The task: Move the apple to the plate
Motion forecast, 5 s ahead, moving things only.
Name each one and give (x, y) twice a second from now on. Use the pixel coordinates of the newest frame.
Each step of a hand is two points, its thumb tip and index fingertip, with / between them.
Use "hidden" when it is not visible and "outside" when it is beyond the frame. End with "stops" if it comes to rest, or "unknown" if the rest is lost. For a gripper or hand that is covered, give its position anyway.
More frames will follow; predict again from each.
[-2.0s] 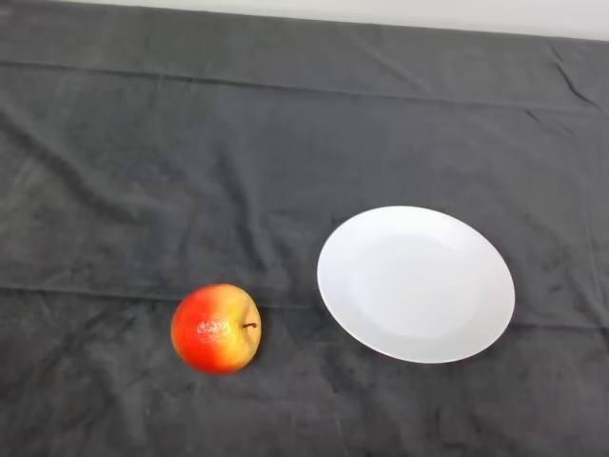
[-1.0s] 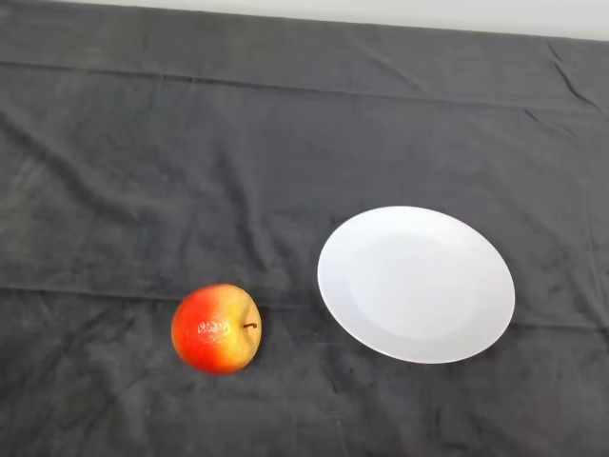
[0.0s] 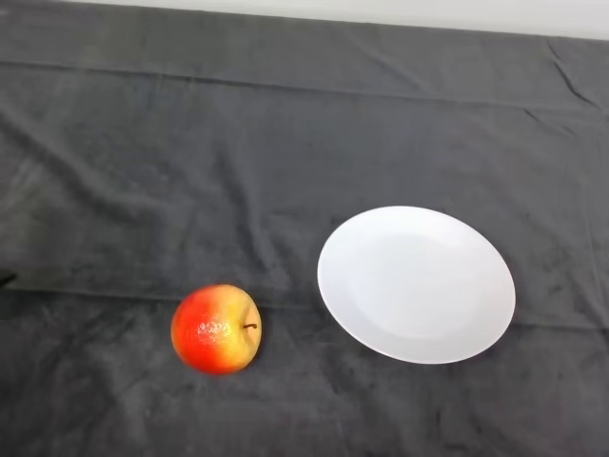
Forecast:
red and yellow apple: (216, 328) (216, 328) (216, 328) (235, 314) (245, 299) (258, 291) (283, 288) (286, 266) (306, 223) (384, 208) (403, 243)
black robot hand: (16, 276)/(0, 119) (119, 309)/(0, 129) (171, 338)/(36, 143) (207, 327)/(103, 124) (253, 343)/(176, 143) (293, 355)/(238, 164) (312, 347)/(284, 189) (315, 311)/(313, 213) (334, 272)/(332, 169) (409, 261)/(417, 151) (425, 295)/(438, 191)

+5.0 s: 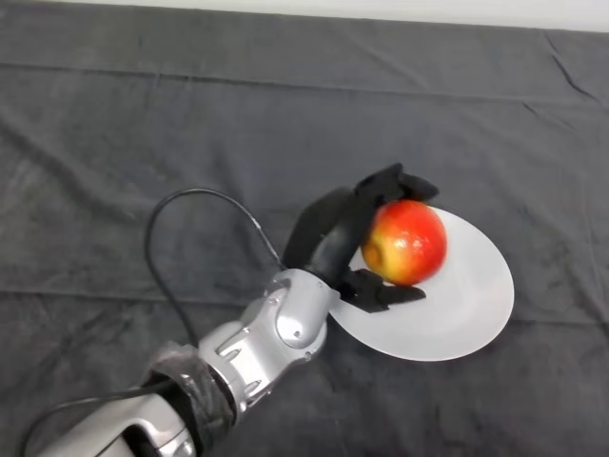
red and yellow apple: (403, 243) (429, 258) (381, 244) (378, 248) (377, 254) (378, 255) (391, 264) (389, 290) (382, 265) (386, 288) (382, 275)
black robot hand: (425, 295)/(438, 191) (443, 312)/(470, 211) (429, 326)/(429, 144) (425, 277)/(380, 74) (362, 212)/(270, 10) (287, 152)/(139, 0) (180, 164)/(0, 0) (64, 221)/(0, 38) outside outside outside

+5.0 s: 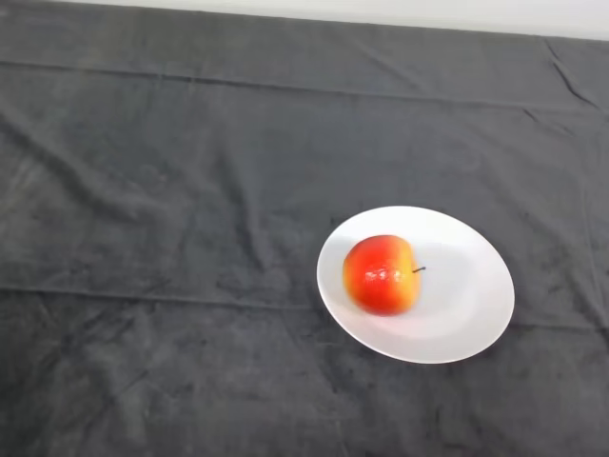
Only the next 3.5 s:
red and yellow apple: (382, 275) (378, 273) (384, 288) (382, 272) (384, 277) (381, 288) (382, 283) (377, 285)

